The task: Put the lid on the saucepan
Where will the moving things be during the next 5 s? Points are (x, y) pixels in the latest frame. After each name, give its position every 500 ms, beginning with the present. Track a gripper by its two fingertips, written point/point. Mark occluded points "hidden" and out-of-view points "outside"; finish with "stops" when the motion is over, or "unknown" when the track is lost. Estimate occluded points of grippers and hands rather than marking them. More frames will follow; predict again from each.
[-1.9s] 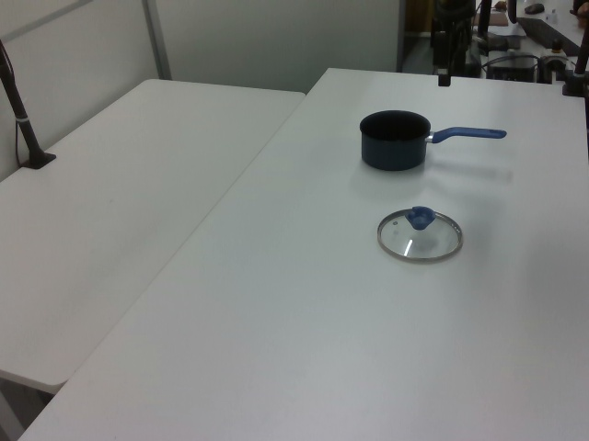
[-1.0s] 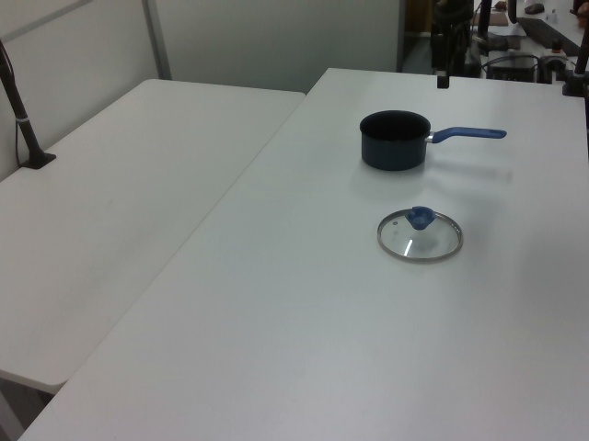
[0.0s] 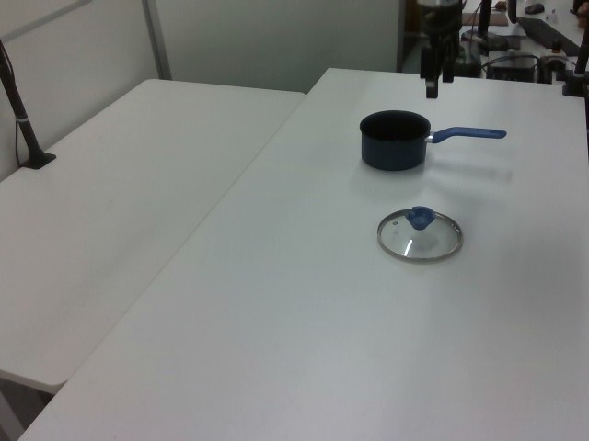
glass lid with blue knob: (420, 233) (420, 233) (420, 233) (420, 233) (419, 232) (419, 232) (419, 232) (421, 231) (421, 218) (416, 177) (410, 145)
gripper: (448, 84)/(433, 99) (434, 126)/(419, 144) (433, 170)/(417, 190) (430, 194)/(416, 217) (427, 206)/(413, 232) (425, 204)/(410, 230) (425, 204)/(410, 229) (424, 212)/(413, 229) (424, 207)/(413, 224) (422, 156)/(408, 171) (420, 128)/(404, 141)

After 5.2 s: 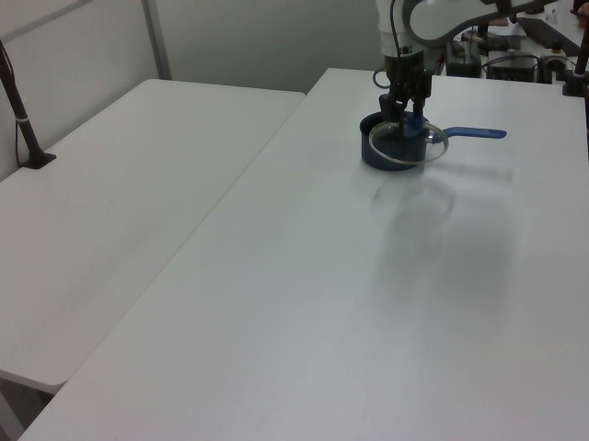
glass lid with blue knob: (409, 140) (412, 119) (415, 121) (410, 118) (405, 114) (399, 115) (397, 113) (396, 118) (395, 122) (400, 125) (400, 123)
gripper: (418, 124)/(401, 137) (422, 102)/(403, 113) (426, 105)/(405, 116) (422, 103)/(402, 114) (416, 96)/(395, 105) (411, 99)/(391, 109) (409, 98)/(388, 106) (408, 103)/(387, 112) (407, 108)/(386, 116) (411, 111)/(390, 119) (413, 109)/(391, 116)

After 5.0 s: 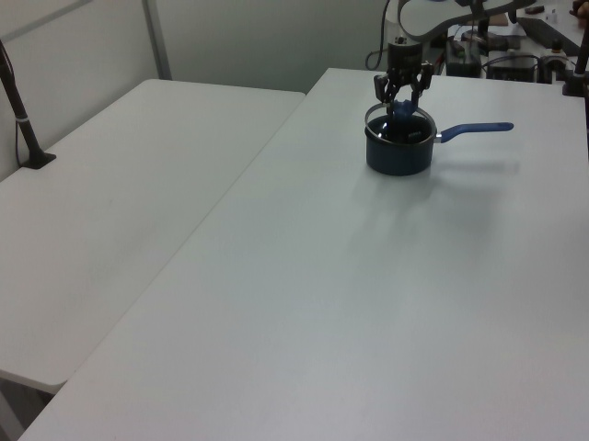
gripper: (413, 110)/(391, 116) (415, 108)/(393, 115) (418, 109)/(396, 116) (418, 111)/(395, 119) (422, 111)/(391, 122) (422, 109)/(391, 119) (412, 105)/(382, 112) (413, 102)/(384, 110) (432, 57)/(407, 68) (446, 71)/(430, 87) (454, 71)/(440, 87)

